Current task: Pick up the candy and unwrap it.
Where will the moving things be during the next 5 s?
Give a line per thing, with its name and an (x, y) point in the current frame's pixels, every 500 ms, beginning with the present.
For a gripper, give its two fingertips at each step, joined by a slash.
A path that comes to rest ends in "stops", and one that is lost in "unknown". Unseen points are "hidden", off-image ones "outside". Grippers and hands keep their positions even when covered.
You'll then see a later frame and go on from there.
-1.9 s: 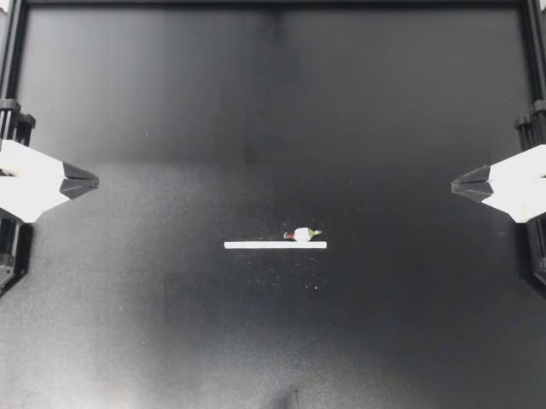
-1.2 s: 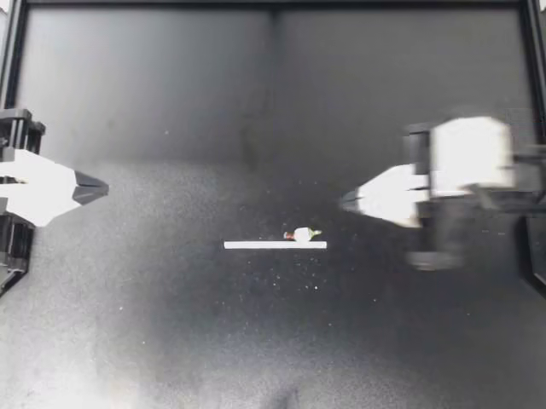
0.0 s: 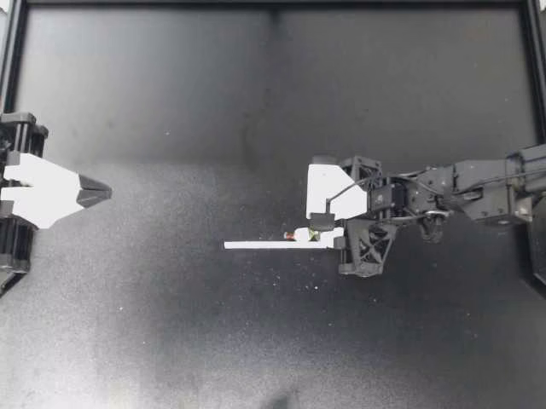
wrapped candy: (303, 234) (303, 234) (301, 228) (285, 226) (264, 239) (264, 246) (264, 244) (265, 240) (266, 238) stops
robot's left gripper: (97, 191)/(97, 194) (97, 191)/(97, 194) (102, 193)/(101, 195) (158, 187)/(156, 227) (222, 202)/(217, 249) (233, 209)/(227, 256) (241, 219)/(237, 249) (231, 236)/(231, 236) (228, 237)/(228, 237) (237, 235)/(237, 235) (230, 234)/(230, 234)
robot's right gripper: (322, 243)/(323, 209) (321, 245)/(322, 213) (321, 234)/(321, 233) (308, 229)/(308, 229) (290, 241)/(290, 241) (288, 249)/(288, 249) (287, 248)/(287, 248) (291, 248)/(291, 248) (303, 239)/(303, 239) (286, 237)/(286, 237) (304, 236)/(304, 236)

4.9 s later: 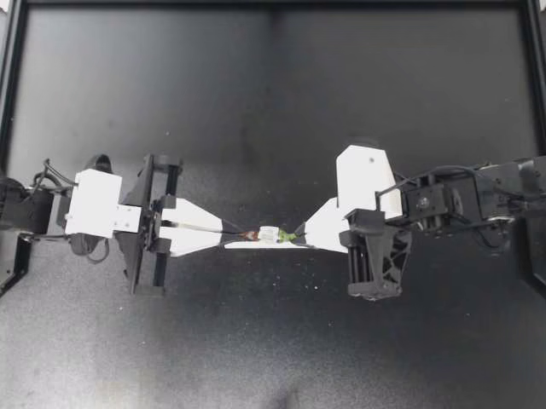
wrapped candy: (268, 235) (265, 240) (262, 245) (258, 251) (258, 247) (257, 244) (255, 240) (253, 236) (250, 232) (249, 229) (253, 229)
robot's left gripper: (230, 233)/(230, 233) (234, 233)/(234, 233) (236, 233)/(236, 233) (230, 233)/(230, 233) (230, 227)/(230, 227) (228, 224)/(228, 224) (228, 222)/(228, 222) (226, 222)/(226, 222) (220, 216)/(219, 229) (221, 186)/(221, 244) (233, 193)/(236, 245)
robot's right gripper: (303, 236)/(303, 236) (294, 234)/(294, 234) (293, 237)/(293, 233) (295, 257)/(295, 203) (274, 238)/(275, 191) (268, 241)/(269, 197) (265, 248)/(265, 206) (265, 236)/(265, 232) (263, 223)/(263, 222) (261, 218)/(261, 217) (259, 216)/(259, 215)

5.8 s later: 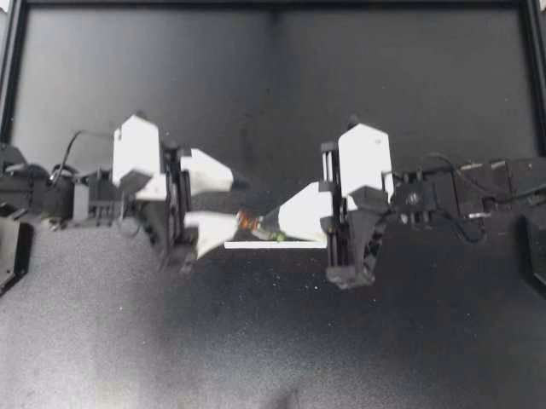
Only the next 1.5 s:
wrapped candy: (260, 228) (263, 223) (266, 218) (268, 215)
robot's left gripper: (238, 176)/(246, 223) (249, 190)/(251, 242) (245, 173)/(252, 220) unknown

